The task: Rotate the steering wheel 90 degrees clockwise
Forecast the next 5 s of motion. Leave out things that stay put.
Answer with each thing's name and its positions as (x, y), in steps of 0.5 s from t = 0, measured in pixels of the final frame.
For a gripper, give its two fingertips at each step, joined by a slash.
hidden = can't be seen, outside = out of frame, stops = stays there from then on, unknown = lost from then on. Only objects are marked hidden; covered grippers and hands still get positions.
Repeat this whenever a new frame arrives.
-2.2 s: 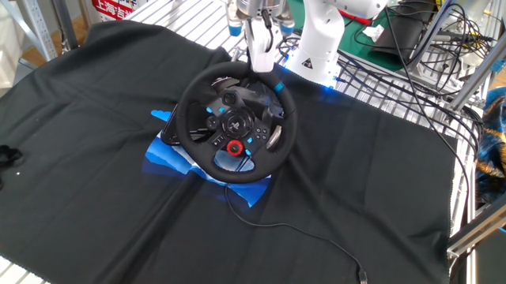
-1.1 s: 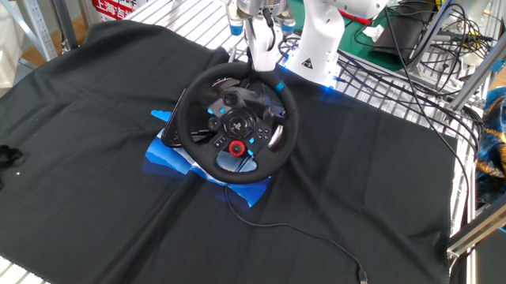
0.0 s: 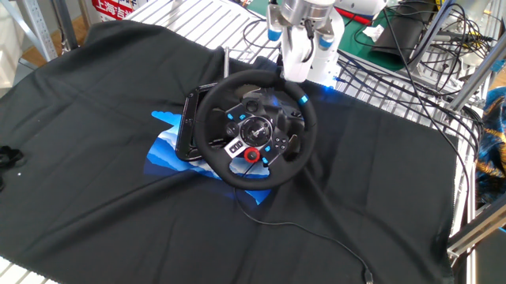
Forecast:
gripper: (277, 78)/(278, 87) (279, 82)/(279, 91) (287, 85)/(287, 94) (289, 86)/(289, 95) (295, 88)/(295, 96) (303, 90)/(302, 99) (304, 92)/(303, 100) (306, 98)/(305, 106) (306, 98)/(305, 106) (306, 102)/(304, 110) (306, 102)/(304, 110)

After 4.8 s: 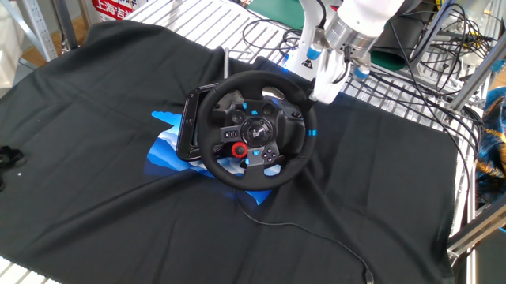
gripper: (306, 102)/(304, 110) (306, 107)/(304, 114) (306, 108)/(304, 116) (307, 109)/(304, 116) (307, 109)/(304, 116) (307, 109)/(304, 116) (309, 98)/(304, 119) (310, 90)/(310, 113) (307, 80)/(314, 105) (305, 76)/(315, 101) (305, 76)/(315, 101)

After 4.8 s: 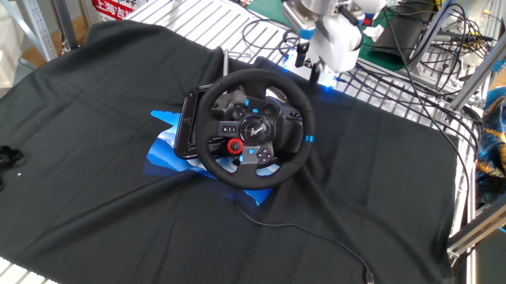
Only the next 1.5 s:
gripper: (305, 76)/(315, 101) (305, 76)/(315, 101) (301, 63)/(301, 63) (286, 65)/(286, 65)

